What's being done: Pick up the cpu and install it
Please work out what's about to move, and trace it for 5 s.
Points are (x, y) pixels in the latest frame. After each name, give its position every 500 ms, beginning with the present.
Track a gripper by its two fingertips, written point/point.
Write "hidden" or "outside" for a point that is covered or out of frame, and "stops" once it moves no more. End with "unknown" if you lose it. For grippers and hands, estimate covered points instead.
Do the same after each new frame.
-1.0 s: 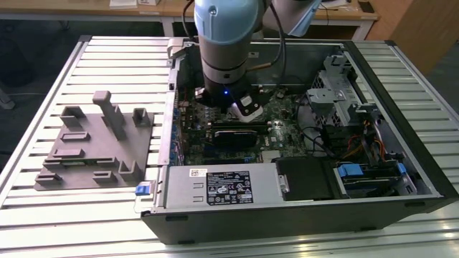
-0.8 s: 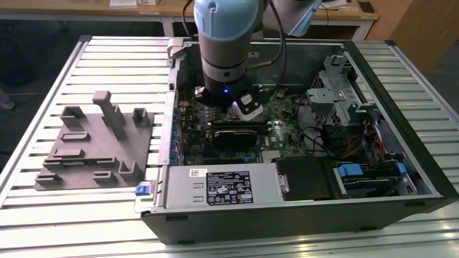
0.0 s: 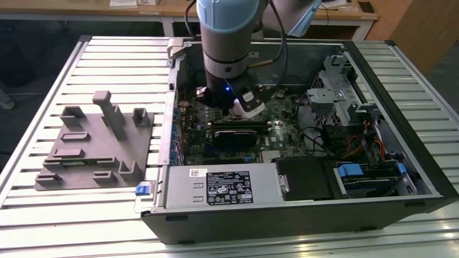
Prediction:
gripper: (226, 115)/(225, 115) (228, 114)/(228, 114) (231, 114)/(231, 114) (233, 116)/(233, 116) (235, 116)/(234, 116) (236, 115)/(235, 115) (238, 114)/(238, 114) (240, 112)/(240, 112) (242, 110)/(242, 110) stops

